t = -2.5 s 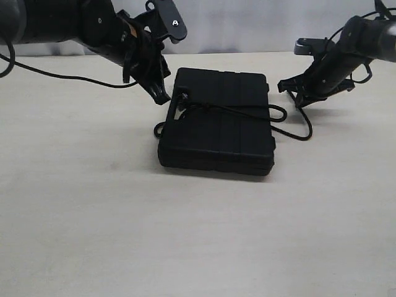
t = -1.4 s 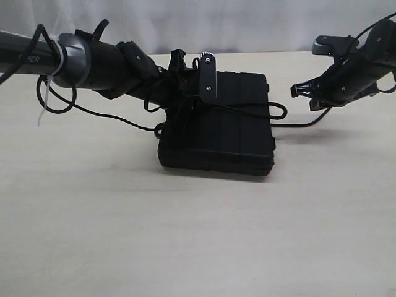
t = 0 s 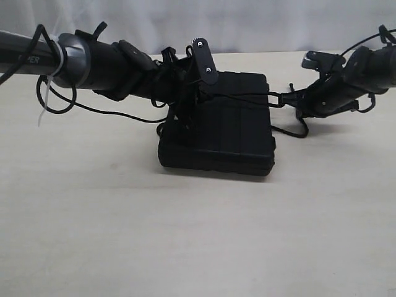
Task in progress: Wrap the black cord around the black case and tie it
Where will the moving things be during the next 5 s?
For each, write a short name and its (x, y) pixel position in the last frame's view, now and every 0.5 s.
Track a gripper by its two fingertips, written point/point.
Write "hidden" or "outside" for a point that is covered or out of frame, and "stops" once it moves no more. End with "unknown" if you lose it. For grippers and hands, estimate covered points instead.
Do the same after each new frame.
black cord: (243, 105) (243, 94) (244, 90) (243, 96) (246, 96) (248, 95) (249, 94) (248, 94) (246, 94) (245, 95) (247, 98)
robot's left gripper: (206, 97)/(207, 98) (207, 89)/(208, 90) (227, 89)/(228, 89) (214, 99)/(215, 100) (210, 96)/(211, 97) (212, 95)/(213, 96) (212, 95)/(213, 96) (211, 94)/(212, 95) (211, 94)/(211, 95) (212, 93)/(212, 93) (224, 101)/(225, 102)
robot's right gripper: (300, 116)/(302, 116) (304, 107)/(306, 106) (296, 107)/(298, 106) (285, 105)/(287, 104) (322, 111)/(334, 113) (306, 112)/(325, 122) (322, 92)/(341, 98) (320, 94)/(323, 95) (301, 93)/(303, 93) (279, 103)/(282, 102) (274, 91)/(276, 89)

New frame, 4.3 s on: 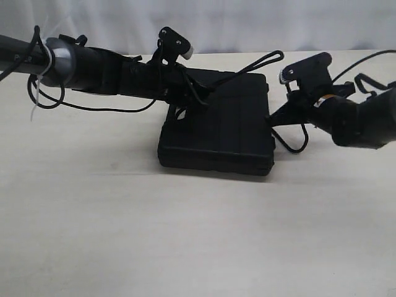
black cord: (244, 94) (247, 96) (247, 102) (247, 106) (247, 105) (246, 104) (246, 101) (245, 100) (244, 100) (245, 100) (249, 104)
robot's left gripper: (208, 93)/(209, 93) (220, 97)/(220, 98) (222, 109)/(223, 110) (228, 120)/(228, 121) (223, 100)/(230, 124) (230, 85)/(237, 110) (248, 72)/(254, 81) (255, 73)/(261, 83) (258, 74)/(259, 76) (264, 77)/(265, 77) (250, 90)/(250, 90)
robot's right gripper: (291, 98)/(294, 97) (276, 91)/(278, 90) (274, 88)/(276, 87) (271, 88)/(273, 87) (271, 88)/(273, 87) (271, 88)/(273, 87) (260, 89)/(262, 88) (258, 88)/(261, 87) (254, 90)/(256, 89) (258, 90)/(269, 81) (320, 89)/(336, 88)

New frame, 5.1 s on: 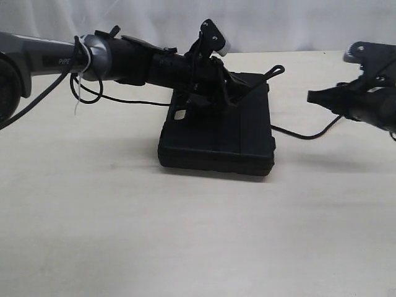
black cord: (250, 105) (252, 106) (252, 106) (249, 105) (246, 104) (246, 107) (246, 110) (246, 111) (245, 111) (245, 101) (245, 97)
robot's left gripper: (249, 90)/(250, 90) (251, 92)/(252, 92) (251, 92)/(251, 92) (252, 89)/(252, 90) (256, 90)/(256, 90) (253, 111)/(253, 111) (251, 84)/(259, 101) (254, 85)/(268, 87) (273, 90)/(281, 92) (276, 83)/(277, 83) (283, 59)/(284, 60)
robot's right gripper: (336, 97)/(352, 99) (340, 100)/(361, 112) (326, 110)/(336, 116) (281, 114)/(282, 114) (270, 111)/(271, 110) (257, 106)/(258, 105) (257, 107)/(258, 106) (256, 107)/(257, 106) (256, 108)/(258, 107) (282, 95)/(290, 87) (287, 85)/(290, 83)

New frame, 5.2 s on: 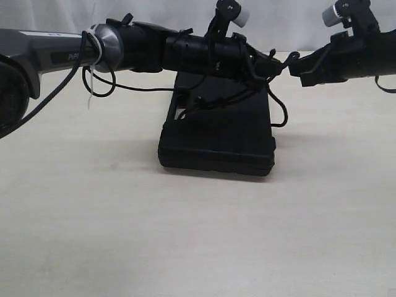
black cord: (245, 98) (245, 103) (245, 104) (246, 106) (246, 108) (246, 111) stops
robot's left gripper: (283, 69)/(283, 69) (280, 82)/(281, 83) (281, 86)/(282, 87) (281, 76)/(284, 80) (282, 82)/(284, 86) (271, 94)/(277, 113) (281, 65)/(294, 79) (292, 78)/(304, 93) (294, 78)/(294, 78) (296, 87)/(296, 114) (310, 91)/(311, 120)
robot's right gripper: (290, 71)/(294, 69) (300, 66)/(304, 65) (281, 89)/(285, 88) (280, 106)/(283, 106) (278, 108)/(281, 106) stops

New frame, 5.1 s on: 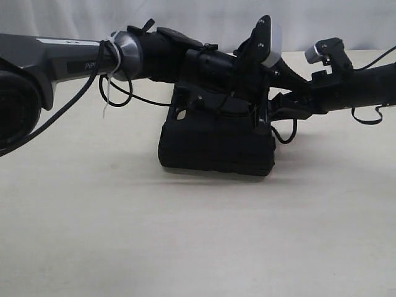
black case: (218, 122) (218, 122) (218, 122) (218, 122) (218, 122) (214, 122) (205, 122) (196, 122) (192, 121) stops
black cord: (247, 113) (247, 113) (247, 114) (247, 113) (245, 108) (242, 102) (238, 100) (235, 98) (233, 96) (234, 99) (236, 103)
robot's left gripper: (311, 87)/(313, 115) (304, 75)/(307, 99) (311, 82)/(315, 104) (308, 87)/(308, 88) (301, 74)/(301, 75) (293, 27)/(293, 27) outside outside outside outside (311, 7)/(311, 7)
robot's right gripper: (276, 106)/(279, 104) (275, 109)/(278, 107) (275, 109)/(278, 107) (275, 109)/(278, 107) (276, 112)/(288, 101) (279, 113)/(293, 102) (282, 112)/(296, 103) (286, 101)/(302, 93) (270, 85)/(281, 82) (251, 116)/(260, 114) (258, 101)/(268, 97)

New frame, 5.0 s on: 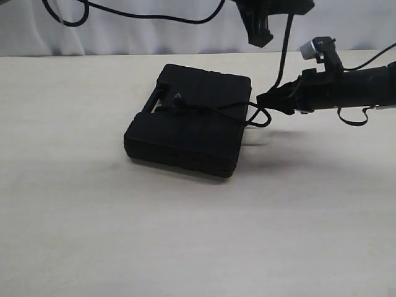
black case: (192, 120) (192, 120) (192, 120) (192, 120) (218, 122) (247, 128) (267, 141) (270, 141) stops
black cord: (236, 103) (236, 105) (236, 108) (240, 109) (263, 105) (284, 100) (297, 110) (304, 120) (308, 126) stops
robot's left gripper: (311, 7)/(311, 7) (310, 38)/(310, 38) (263, 57)/(259, 85) (209, 104)/(205, 120) (151, 94)/(151, 94) (194, 89)/(194, 89) (209, 81)/(209, 81) (216, 78)/(216, 78) (219, 77)/(219, 77) (214, 78)/(214, 78) (179, 69)/(179, 69)
robot's right gripper: (258, 101)/(268, 97) (263, 78)/(277, 72) (274, 80)/(276, 79) (296, 86)/(298, 85) (346, 69)/(348, 68) outside (364, 35)/(367, 34) outside outside (354, 89)/(356, 90) (301, 111)/(302, 111)

